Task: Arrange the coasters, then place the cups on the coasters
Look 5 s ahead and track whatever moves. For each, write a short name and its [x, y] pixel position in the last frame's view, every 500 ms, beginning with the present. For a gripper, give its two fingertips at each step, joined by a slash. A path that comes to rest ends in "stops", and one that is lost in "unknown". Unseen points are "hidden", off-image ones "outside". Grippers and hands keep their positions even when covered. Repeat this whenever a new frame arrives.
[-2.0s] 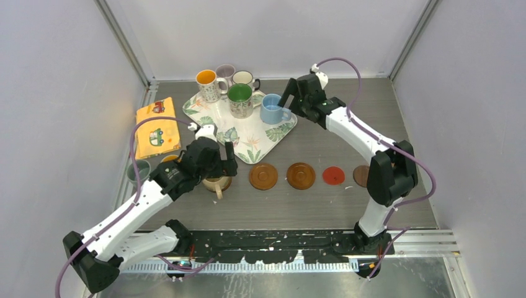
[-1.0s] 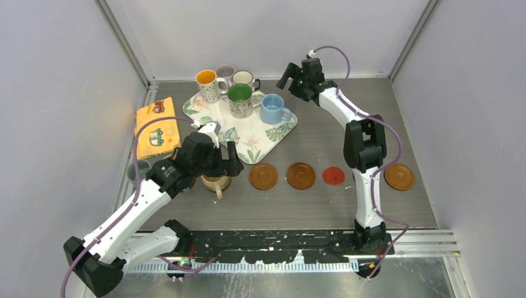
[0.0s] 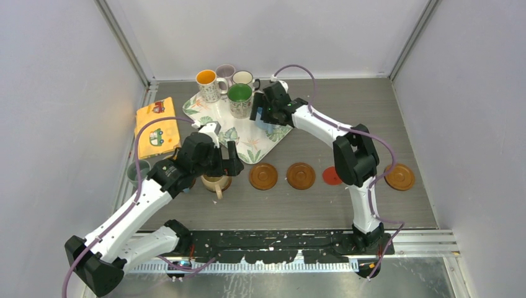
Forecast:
light blue mug: [268, 116] [268, 116] [268, 116] [268, 116] [270, 118] [273, 122] [271, 137] [268, 154] [266, 168] [263, 172] [260, 175]
robot's left gripper: [219, 166]/[242, 166] [219, 165]/[242, 165] [218, 165]/[241, 164] [216, 166]/[240, 165] [214, 166]/[238, 164] [212, 165]/[236, 162] [211, 164]/[235, 161] stops
robot's right gripper: [252, 117]/[273, 121] [261, 124]/[278, 124] [264, 126]/[274, 126] [267, 126]/[271, 126] [268, 127]/[272, 127] [272, 131]/[277, 131] [272, 141]/[277, 140] [272, 171]/[276, 170] [271, 180]/[275, 178] [267, 184]/[271, 182] [263, 188]/[267, 186]

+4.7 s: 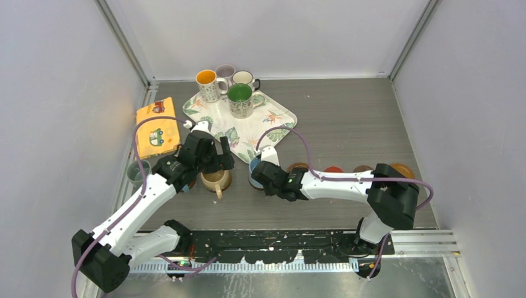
robot's right gripper: [266, 185]/[270, 183] [261, 190]/[265, 188] [261, 190]/[266, 188] [262, 190]/[266, 188] [262, 190]/[266, 188] [257, 187]/[270, 182] [252, 171]/[276, 164] [260, 121]/[283, 121] [254, 98]/[273, 99] [251, 88]/[268, 91] [244, 85]/[258, 90]

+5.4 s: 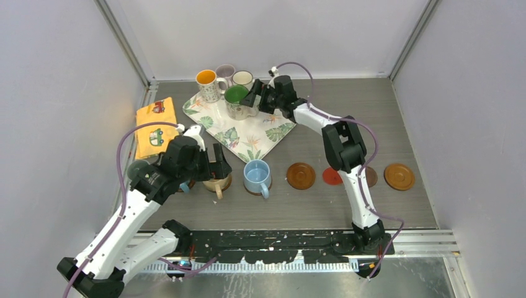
floral mug with green interior: [239, 102] [237, 105] [237, 106] [238, 107] [239, 107] [244, 110] [257, 117] [273, 124] [288, 130] [300, 144] [303, 161]
robot's left gripper: [206, 170]/[230, 168] [207, 167]/[231, 165] [200, 164]/[225, 162] [196, 162]/[222, 160] [195, 163]/[221, 161] [195, 165]/[220, 163] [196, 166]/[222, 163] [199, 164]/[224, 161] [203, 161]/[228, 159] stops
robot's right gripper: [239, 104]/[254, 109] [224, 117]/[243, 116] [239, 122]/[257, 119] [241, 122]/[248, 120] [242, 122]/[246, 121] [247, 125]/[251, 124] [259, 127]/[263, 126] [268, 131]/[272, 130] [287, 132]/[291, 132] [304, 163]/[308, 162] [306, 176]/[311, 176]

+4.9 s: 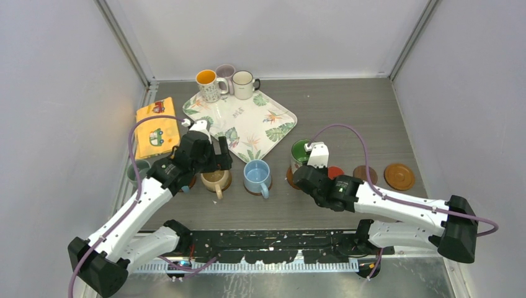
floral mug with green interior: [303, 161] [302, 164] [300, 166] [298, 168] [298, 167] [301, 165] [300, 167] [299, 168] stops
robot's right gripper: [306, 176]/[311, 175] [303, 179]/[307, 178] [302, 182]/[306, 182] [301, 183]/[305, 183] [297, 184]/[302, 184] [303, 180]/[307, 180] [303, 183]/[307, 182] [299, 185]/[303, 184] stops

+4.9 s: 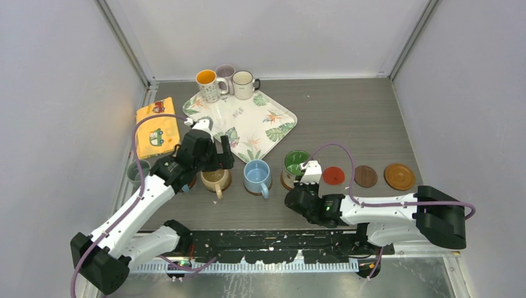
robot's left gripper: [209, 161]/[233, 158] [209, 161]/[233, 158] [209, 160]/[233, 158] [211, 158]/[235, 156] [214, 135]/[239, 131] [212, 134]/[236, 128] [205, 136]/[230, 130] [205, 137]/[231, 133] stops
robot's right gripper: [297, 185]/[301, 185] [293, 183]/[301, 182] [290, 178]/[305, 177] [291, 157]/[317, 159] [275, 114]/[298, 117] [260, 77]/[277, 82] [254, 77]/[267, 83] [255, 73]/[265, 81] [250, 77]/[255, 82] [241, 86]/[248, 91] [243, 94]/[255, 97]

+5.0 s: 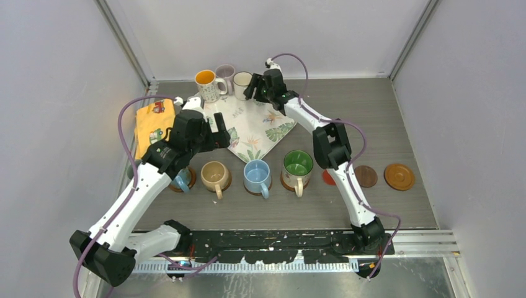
white mug with black handle: [244, 86] [244, 86] [245, 86] [248, 88] [254, 100] [262, 111] [286, 93] [332, 104] [341, 146] [341, 157] [342, 161]
robot's right gripper: [243, 93]/[256, 96] [243, 94]/[255, 93] [243, 98]/[253, 96] [247, 95]/[250, 94] [255, 108]/[259, 107] [266, 118]/[269, 118] [285, 102]/[289, 102] [330, 115]/[334, 116] [340, 160]/[344, 162] [338, 171]/[342, 172] [339, 174]/[343, 176]

